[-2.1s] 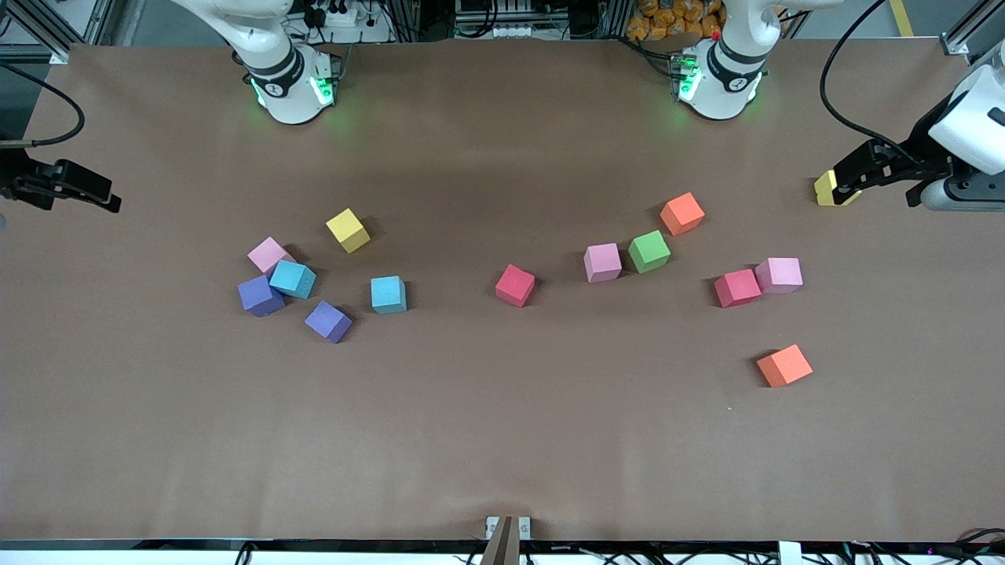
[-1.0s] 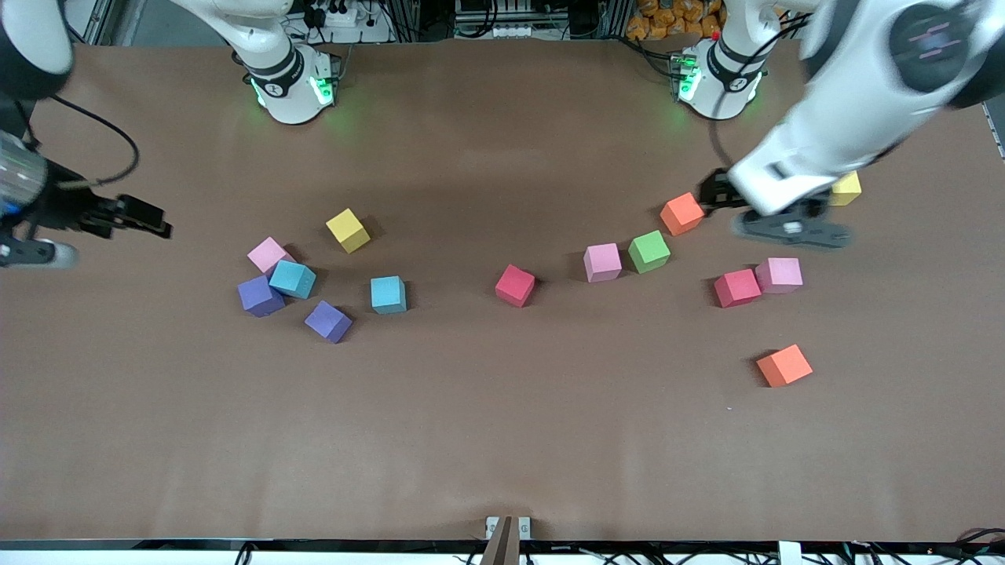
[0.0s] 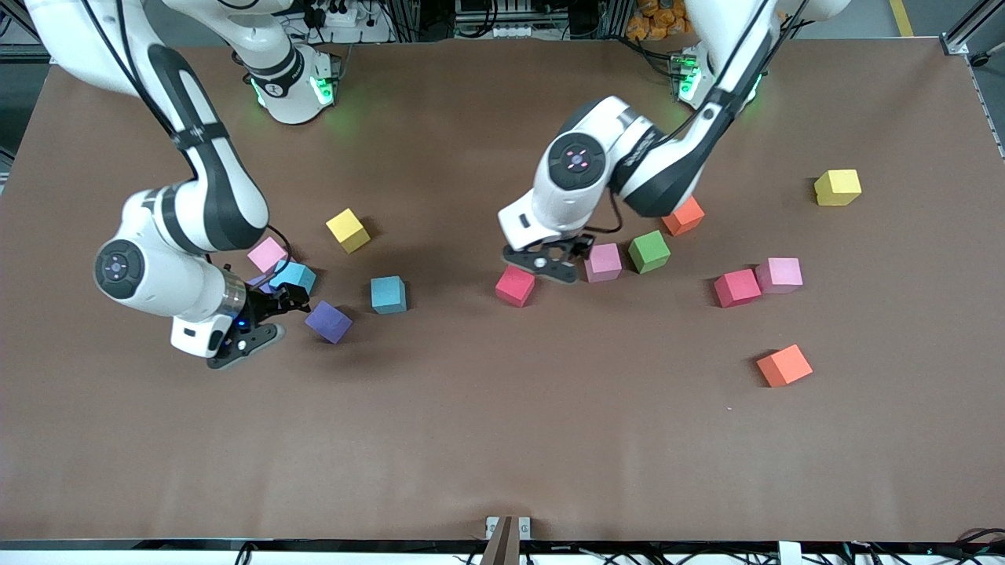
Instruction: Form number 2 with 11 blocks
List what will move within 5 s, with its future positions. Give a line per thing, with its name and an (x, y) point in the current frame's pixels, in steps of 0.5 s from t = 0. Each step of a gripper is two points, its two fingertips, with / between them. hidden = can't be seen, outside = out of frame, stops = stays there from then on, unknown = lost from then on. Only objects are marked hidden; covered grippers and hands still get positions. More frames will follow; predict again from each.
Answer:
red block: (515, 286) (515, 286) (515, 286) (515, 286) (514, 286) (513, 282) (513, 257) (509, 208) (510, 182) (505, 179) (501, 174)
robot's left gripper: (526, 239)/(569, 255) (504, 257)/(542, 279) (501, 266)/(538, 288) (493, 275)/(529, 295) (495, 280)/(527, 298) (498, 283)/(519, 295) (509, 253)/(529, 266) (498, 195)/(513, 212) (498, 169)/(508, 187) (494, 165)/(502, 183) (491, 162)/(497, 180)
robot's right gripper: (266, 330)/(305, 309) (283, 346)/(313, 313) (300, 342)/(329, 310) (306, 337)/(335, 306) (315, 332)/(344, 303) (317, 335)/(347, 306) (315, 342)/(345, 313) (318, 338)/(348, 310) (328, 335)/(352, 312) (332, 335)/(349, 318) (324, 339)/(342, 321)

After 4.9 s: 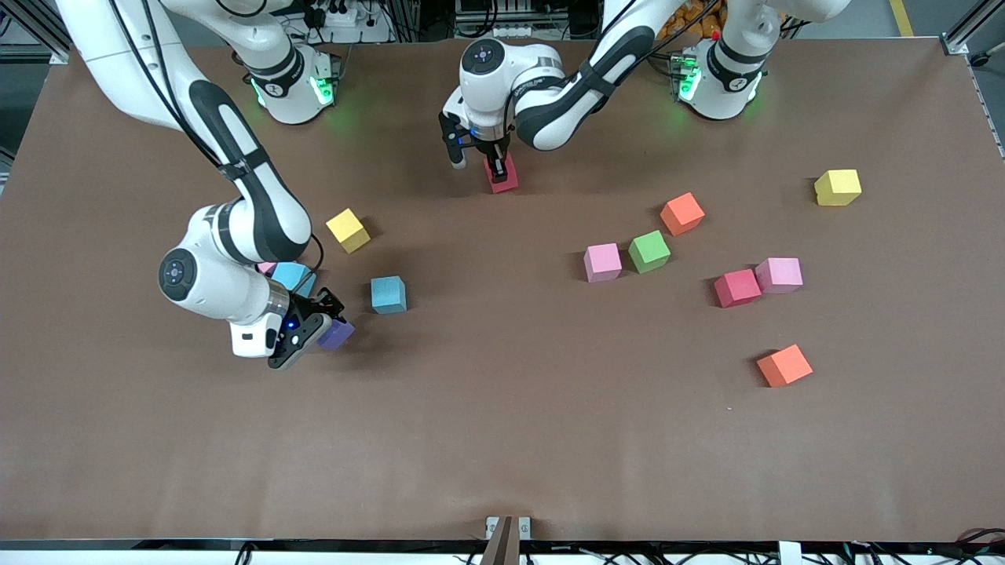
purple block: (331, 331) (332, 329) (333, 328) (333, 328) (334, 327) (343, 316) (355, 300) (383, 272) (419, 236) (445, 213) (455, 198)
robot's left gripper: (491, 162)/(497, 180) (492, 157)/(494, 176) (495, 154)/(497, 173) (496, 153)/(498, 173) (494, 145)/(497, 178) (484, 139)/(487, 173) (512, 161)/(528, 197) (576, 215)/(612, 243) (604, 234)/(651, 238) (591, 258)/(633, 248) (588, 266)/(629, 255)
robot's right gripper: (325, 339)/(343, 321) (323, 335)/(342, 318) (323, 334)/(343, 318) (324, 334)/(343, 317) (324, 333)/(343, 317) (331, 326)/(348, 307) (340, 313)/(355, 291) (390, 273)/(401, 249) (419, 240)/(426, 216) (442, 225)/(447, 203) (454, 207)/(457, 186)

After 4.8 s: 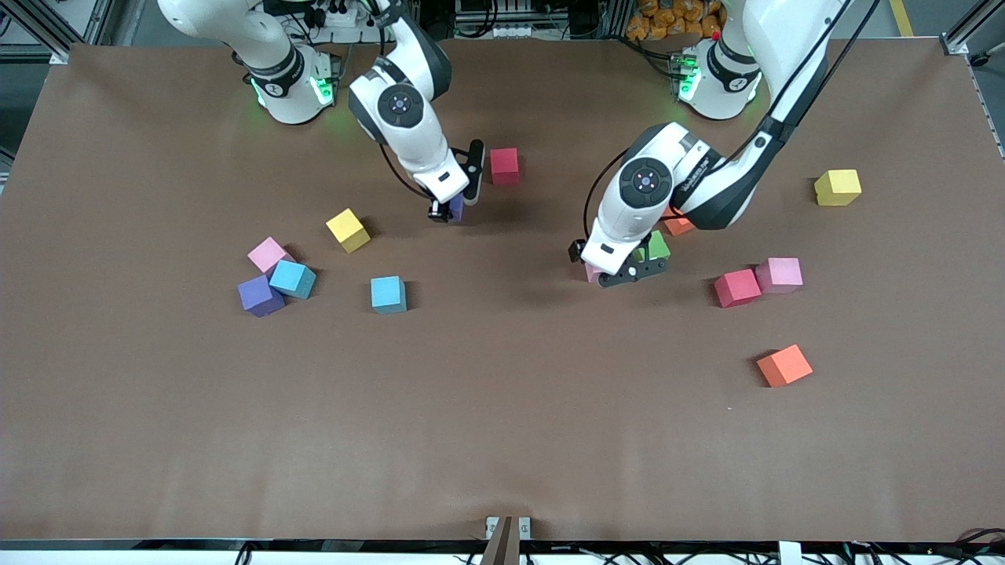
purple block: (451, 206) (459, 190) (467, 177) (473, 176) (479, 169) stops
pink block: (603, 262) (603, 262) (603, 262) hidden hidden hidden (610, 217) (593, 183) (578, 169) (564, 155) (555, 150)
robot's left gripper: (583, 260)/(624, 249) (587, 267)/(627, 257) (584, 269)/(623, 259) (589, 268)/(616, 262) (589, 266)/(614, 262) (606, 252)/(634, 251) (603, 218)/(631, 218) (585, 171)/(612, 173) (568, 146)/(592, 154) (554, 133)/(570, 150) (549, 141)/(557, 162)
robot's right gripper: (448, 217)/(451, 196) (462, 191)/(465, 171) (465, 188)/(468, 169) (471, 187)/(475, 168) (479, 179)/(482, 161) (483, 180)/(487, 160) (486, 185)/(492, 154) (488, 172)/(494, 137) (436, 215)/(452, 178) (353, 263)/(381, 230) (341, 274)/(378, 253)

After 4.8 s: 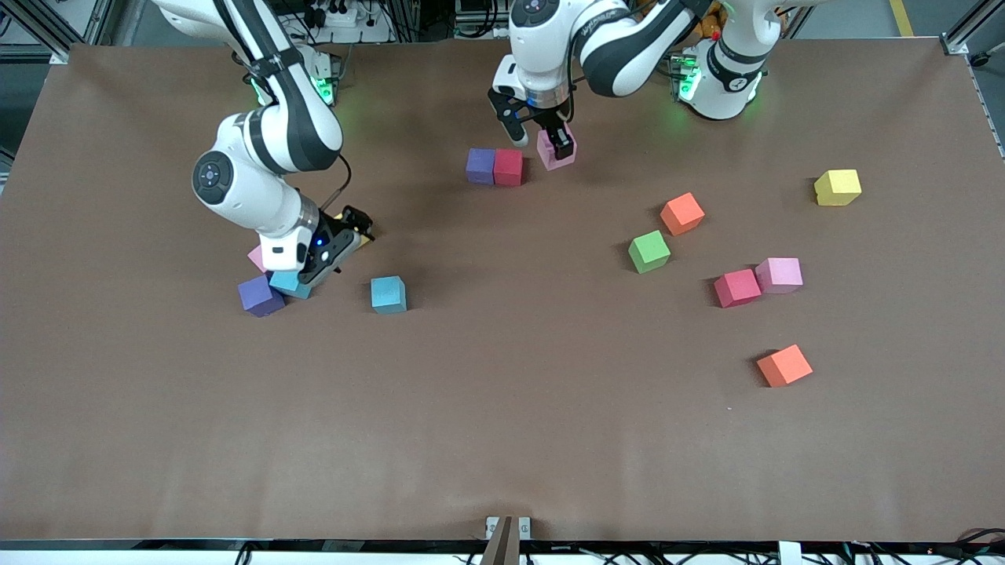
pink block: (556, 148) (553, 152) (551, 157) (548, 162) (546, 165) (544, 169) (539, 171) stops
light blue block: (388, 293) (388, 294) (389, 295) (389, 295) (394, 296) (398, 296) (409, 294) (414, 292) stops
robot's left gripper: (548, 138)/(560, 157) (551, 145)/(556, 166) (547, 146)/(548, 166) (546, 151)/(547, 171) (545, 153)/(545, 173) (542, 157)/(542, 177) (537, 160)/(536, 180) stops
robot's right gripper: (340, 268)/(371, 239) (358, 274)/(397, 263) (366, 291)/(406, 284) (366, 300)/(406, 294) (374, 302)/(404, 297) (383, 303)/(404, 300) (395, 301)/(416, 298) (405, 295)/(426, 292) stops

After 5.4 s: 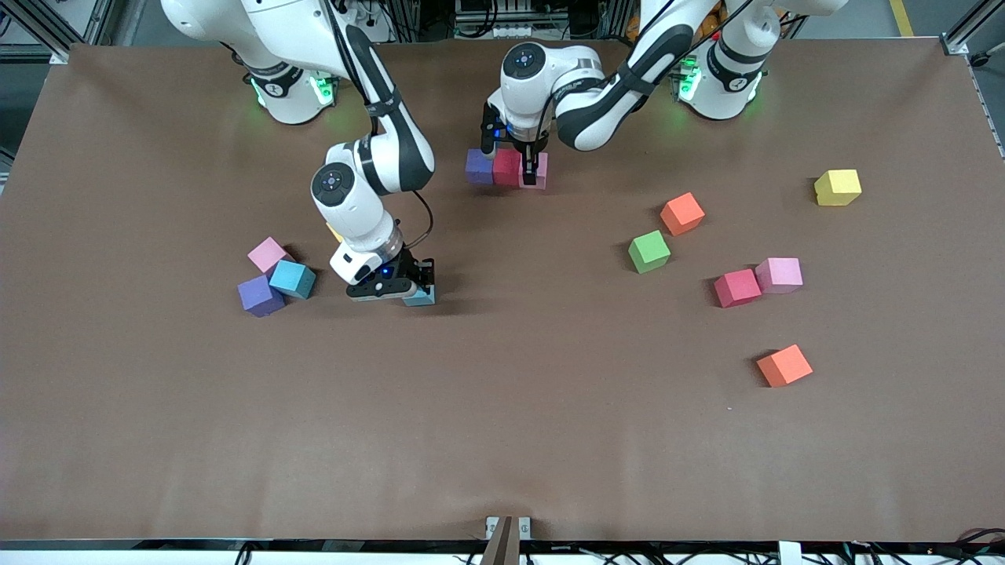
light blue block: (418, 289) (420, 287) (451, 267) (482, 247) (508, 226) (525, 207) (529, 202) stops
robot's left gripper: (531, 156)/(531, 181) (530, 152)/(529, 186) (540, 147)/(541, 181) (549, 147)/(558, 181) (587, 155)/(616, 187) (663, 187)/(713, 212) (740, 218)/(804, 229) (819, 234)/(885, 234) (771, 239)/(828, 242) (708, 247)/(759, 249) (674, 251)/(719, 246)
robot's right gripper: (406, 293)/(427, 291) (406, 293)/(427, 291) (427, 281)/(448, 280) (465, 256)/(486, 256) (498, 226)/(519, 227) (515, 206)/(535, 207) (518, 204)/(539, 205) (521, 199)/(541, 199) (520, 199)/(541, 199) (512, 202)/(549, 207) (506, 213)/(544, 219)

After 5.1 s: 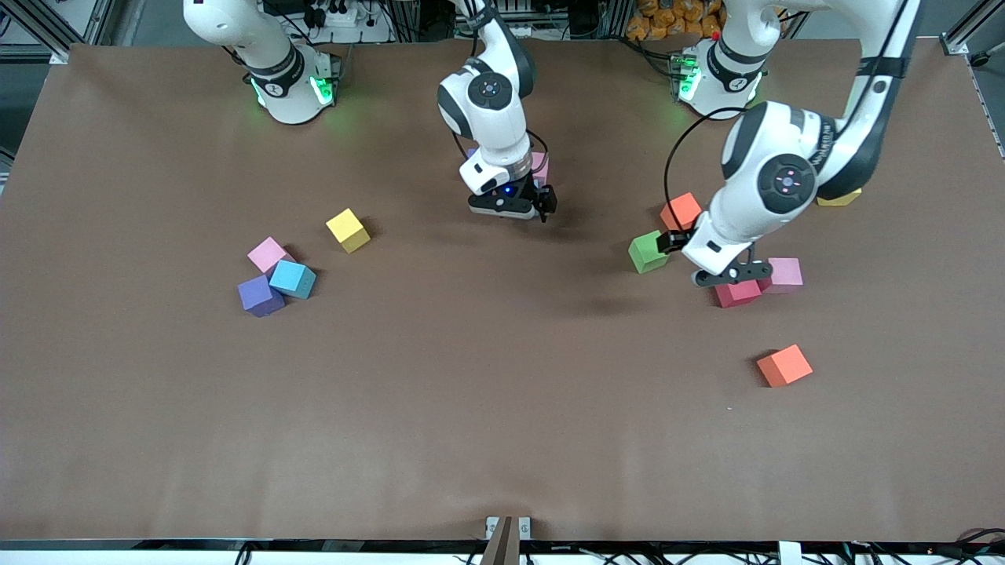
green block: (649, 251) (649, 251) (649, 251) (649, 251) (649, 251) (646, 254) (623, 262) (579, 264) (549, 255) (544, 249) (540, 245)
yellow block: (349, 231) (349, 231) hidden hidden (349, 231) (348, 231) (345, 233) (344, 235) (343, 241) (333, 260) (327, 264)
robot's left gripper: (665, 251)/(710, 244) (642, 249)/(683, 238) (638, 255)/(677, 243) (635, 258)/(673, 245) (633, 258)/(671, 245) (631, 261)/(663, 250) (611, 269)/(635, 263) (560, 268)/(586, 266) (524, 248)/(549, 247) (520, 245)/(546, 244) (516, 241)/(540, 240)
robot's right gripper: (504, 216)/(543, 220) (441, 263)/(483, 257) (372, 280)/(414, 263) (351, 252)/(388, 230) (339, 240)/(373, 217) (328, 243)/(361, 221) (327, 246)/(359, 226) (335, 243)/(356, 231) (339, 246)/(360, 233) (318, 268)/(341, 254) (315, 269)/(337, 254)

